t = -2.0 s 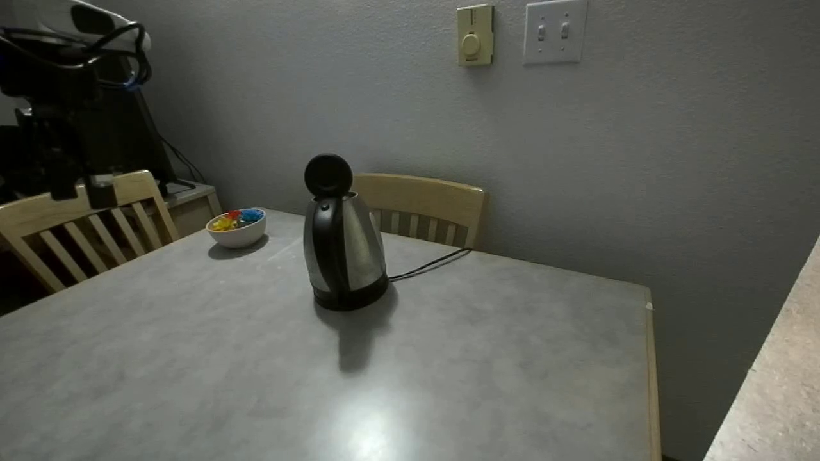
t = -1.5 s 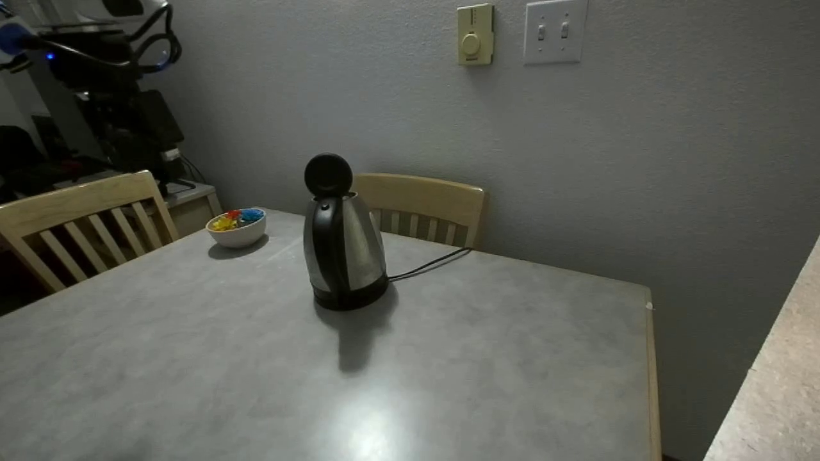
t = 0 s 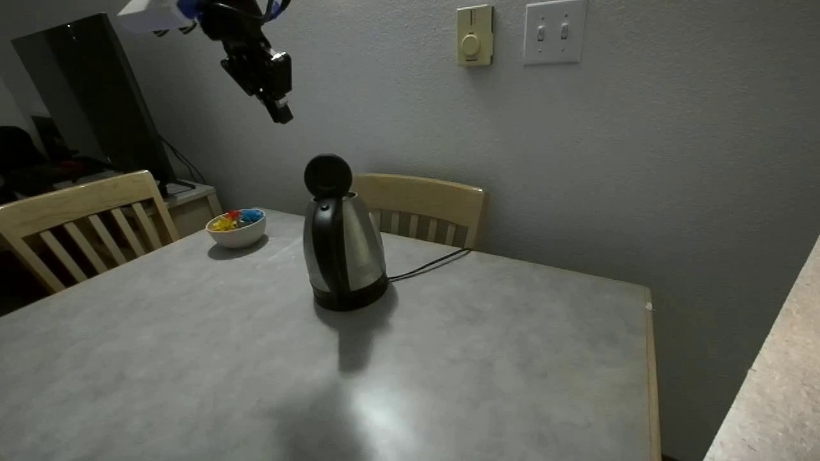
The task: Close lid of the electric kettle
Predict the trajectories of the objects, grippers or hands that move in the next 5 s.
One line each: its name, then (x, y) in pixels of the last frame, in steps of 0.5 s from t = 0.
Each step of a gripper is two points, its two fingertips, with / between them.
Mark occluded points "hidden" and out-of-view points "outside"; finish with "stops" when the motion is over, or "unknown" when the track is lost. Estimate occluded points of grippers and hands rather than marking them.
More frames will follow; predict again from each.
black round kettle lid: (328, 175) (328, 175) (328, 175) (328, 175) (329, 178) (330, 180) (331, 187) (332, 193) stops
gripper: (288, 119)/(282, 119) (290, 116)/(289, 116) (320, 115)/(320, 115) (334, 148)/(333, 148) (328, 165)/(328, 164) (331, 163)/(330, 163) (335, 193)/(335, 193) (331, 194)/(331, 194) (323, 194)/(322, 194) stops

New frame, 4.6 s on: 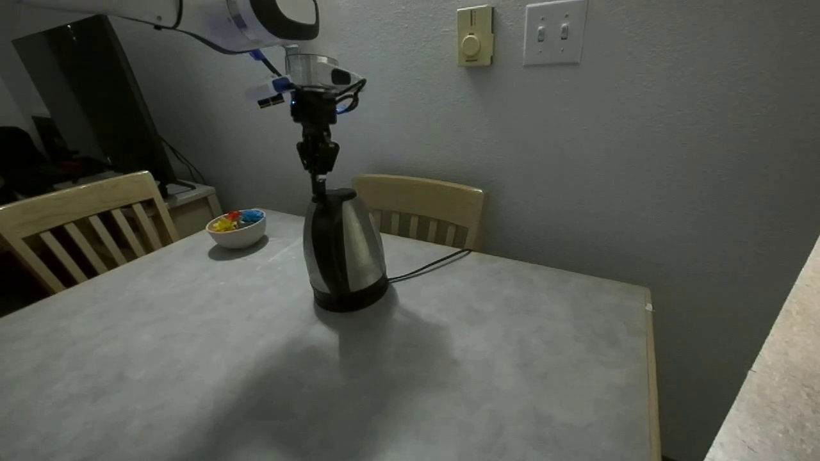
gripper: (320, 194)/(320, 194) (320, 194)/(320, 194) (321, 192)/(321, 191) (324, 184)/(324, 184) (333, 188)/(333, 188) (333, 189)/(333, 189) (331, 188)/(330, 188) (336, 191)/(336, 191) (336, 191)/(336, 191) (339, 174)/(338, 174) (344, 166)/(344, 166)

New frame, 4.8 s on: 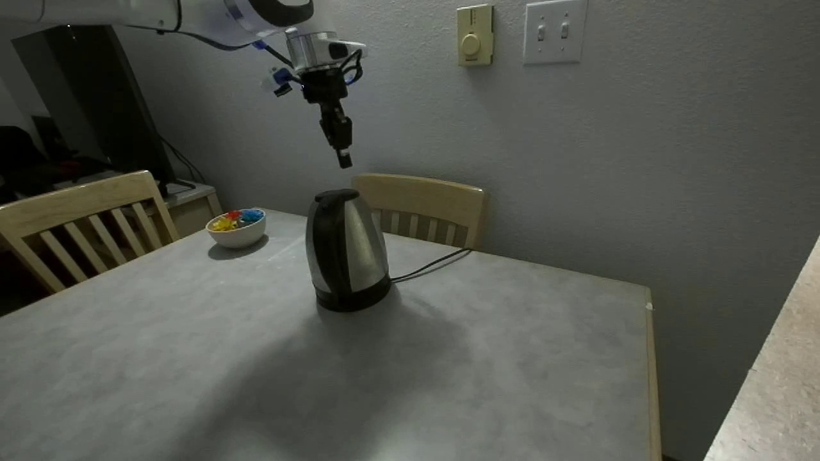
gripper: (347, 167)/(347, 167) (334, 162)/(334, 162) stops

